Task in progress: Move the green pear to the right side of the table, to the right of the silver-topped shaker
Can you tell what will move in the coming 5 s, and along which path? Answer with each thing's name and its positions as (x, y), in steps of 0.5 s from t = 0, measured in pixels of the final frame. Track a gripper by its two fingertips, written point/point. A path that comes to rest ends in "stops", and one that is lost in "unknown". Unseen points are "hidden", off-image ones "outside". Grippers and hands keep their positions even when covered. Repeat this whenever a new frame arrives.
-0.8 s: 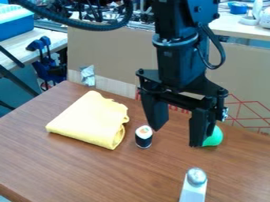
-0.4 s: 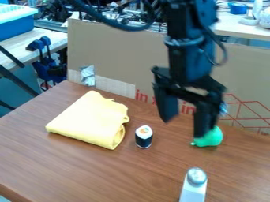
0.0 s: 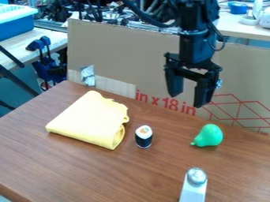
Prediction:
green pear: (209, 137) (209, 137) (209, 137) (209, 137) (210, 138) (208, 138) (210, 136) (213, 134) (229, 140) (249, 155) (253, 170)
black robot gripper: (175, 95)/(200, 106) (184, 108)/(206, 120) (193, 121)/(212, 134) (199, 123)/(216, 137) (201, 126)/(217, 140) (199, 130)/(215, 145) (201, 131)/(218, 145) (204, 132)/(223, 145) (220, 139)/(240, 153) (238, 154)/(260, 170) (244, 167)/(265, 186)

